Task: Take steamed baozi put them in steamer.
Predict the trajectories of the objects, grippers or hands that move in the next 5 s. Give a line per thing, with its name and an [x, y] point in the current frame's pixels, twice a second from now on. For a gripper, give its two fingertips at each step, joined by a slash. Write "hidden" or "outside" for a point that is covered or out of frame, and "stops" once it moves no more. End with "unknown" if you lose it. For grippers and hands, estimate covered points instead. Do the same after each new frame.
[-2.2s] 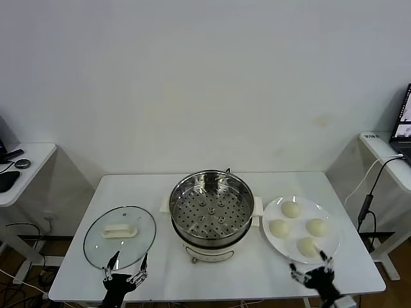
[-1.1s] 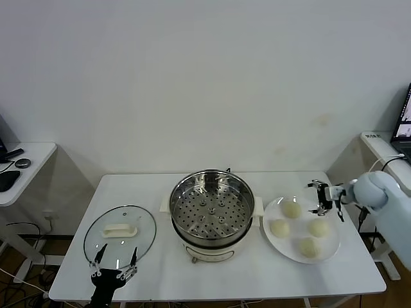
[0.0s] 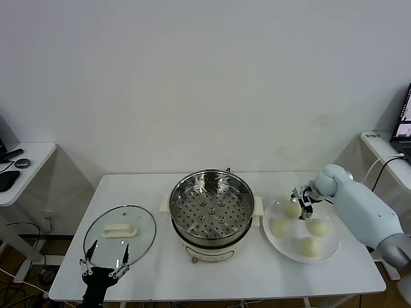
white baozi: [291, 209] [279, 191] [267, 174] [253, 167] [236, 176] [218, 186] [207, 191] stops
robot's left gripper: [97, 241]/[127, 245] [96, 240]/[127, 244] [98, 237]/[128, 241] [91, 235]/[122, 238] [83, 234]/[115, 236] [81, 235]/[113, 237] [80, 233]/[112, 235] [79, 227]/[111, 229] [77, 226]/[109, 229] [72, 229]/[104, 232] [69, 230]/[102, 232]
robot's right gripper: [290, 201]/[295, 217] [290, 202]/[293, 212] [273, 169]/[277, 180] [226, 166]/[235, 177] [205, 186]/[219, 192] [199, 190]/[218, 194] [198, 178]/[220, 187] [254, 168]/[268, 190] [283, 197]/[294, 219] [280, 214]/[290, 235] [276, 218]/[285, 238]

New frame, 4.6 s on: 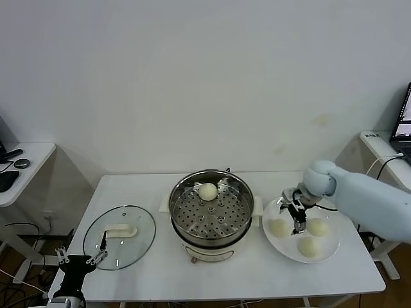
white baozi: [279, 228] [279, 227] [275, 224] [252, 210] [229, 195] [207, 194] [193, 206] [189, 208] stops
robot's left gripper: [72, 230]/[104, 232] [68, 230]/[101, 232] [67, 230]/[99, 232] [70, 226]/[102, 229] [74, 223]/[105, 227] [73, 224]/[105, 227] [72, 225]/[104, 227] [72, 224]/[104, 227] [77, 222]/[108, 225] [77, 226]/[108, 229] [73, 230]/[104, 232]
robot's right gripper: [279, 216]/[289, 236] [275, 218]/[284, 238] [277, 222]/[281, 231] [279, 186]/[283, 195] [232, 174]/[235, 184] [199, 194]/[200, 204] [189, 204]/[190, 214] [188, 195]/[190, 214] [234, 180]/[244, 203] [292, 200]/[305, 223] [309, 227]/[322, 250]

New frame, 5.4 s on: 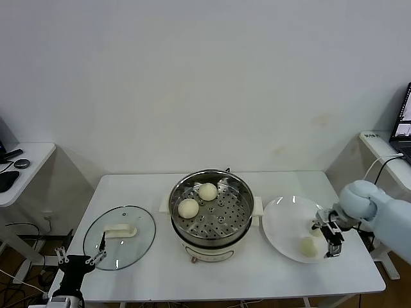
white baozi: [309, 246] [309, 246] [309, 244] [295, 221] [264, 185] [243, 199] [222, 212] [209, 221] stops
robot's left gripper: [72, 230]/[103, 232] [70, 230]/[102, 232] [70, 229]/[102, 231] [70, 226]/[102, 228] [69, 224]/[101, 226] [63, 225]/[96, 226] [60, 226]/[94, 227] [60, 226]/[93, 227] [61, 223]/[94, 223] [67, 221]/[99, 223] [67, 224]/[99, 226]
robot's right gripper: [311, 234]/[322, 257] [307, 236]/[316, 256] [306, 240]/[311, 252] [302, 214]/[307, 224] [245, 177]/[253, 187] [203, 209]/[216, 216] [203, 219]/[217, 223] [200, 218]/[223, 222] [220, 191]/[243, 203] [289, 183]/[301, 206] [320, 205]/[329, 228]

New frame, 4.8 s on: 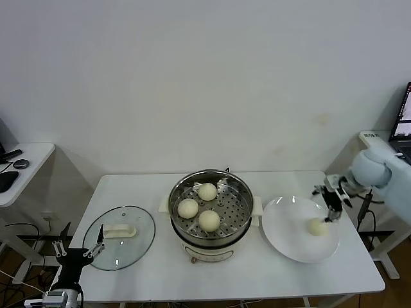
white baozi: [317, 227] [317, 226] [317, 225] [314, 218] [300, 187] [247, 178] [226, 193] [226, 201] stops
robot's right gripper: [313, 200]/[322, 222] [321, 211]/[328, 233] [316, 219]/[321, 236] [316, 219]/[319, 228] [296, 182]/[298, 191] [239, 171]/[242, 182] [225, 191]/[227, 202] [227, 195]/[228, 208] [230, 178]/[231, 201] [235, 161]/[227, 185] [258, 149]/[238, 169]

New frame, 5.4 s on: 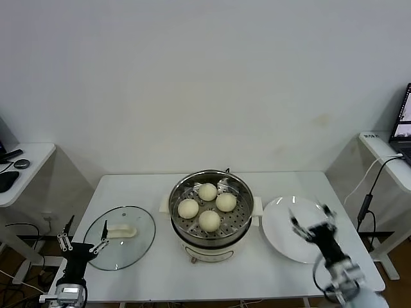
glass lid with cream handle: [119, 237] [119, 237] [119, 237] [119, 237] [115, 234] [100, 218] [140, 206] [176, 197] [199, 200] [210, 202] [211, 204]
robot's left gripper: [74, 216]/[106, 221] [96, 219]/[110, 235] [110, 216]/[115, 232] [119, 209]/[121, 221] [118, 212]/[119, 215] [102, 196]/[103, 198] [122, 171]/[123, 173] [174, 171]/[174, 173] [198, 173]/[199, 175] [211, 176]/[211, 178] [212, 178]/[212, 180]
robot's right gripper: [320, 196]/[293, 206] [369, 235]/[336, 236] [366, 246]/[332, 246] [347, 252]/[316, 253] [336, 253]/[306, 256] [324, 254]/[295, 258] [315, 252]/[288, 257] [312, 247]/[285, 253] stops

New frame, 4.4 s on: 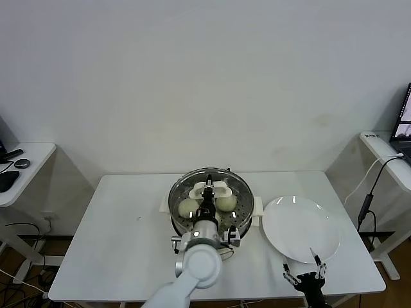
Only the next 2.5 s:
robot's left gripper: [210, 176]/[210, 178] [212, 178]/[212, 180] [212, 178]/[212, 180] [213, 177]/[215, 190] [178, 183]/[196, 203] [127, 216]/[158, 224]
robot's right gripper: [313, 248]/[287, 254] [311, 249]/[285, 255] [310, 249]/[284, 255] [310, 249]/[283, 256] [310, 249]/[283, 255] [306, 254]/[280, 261]

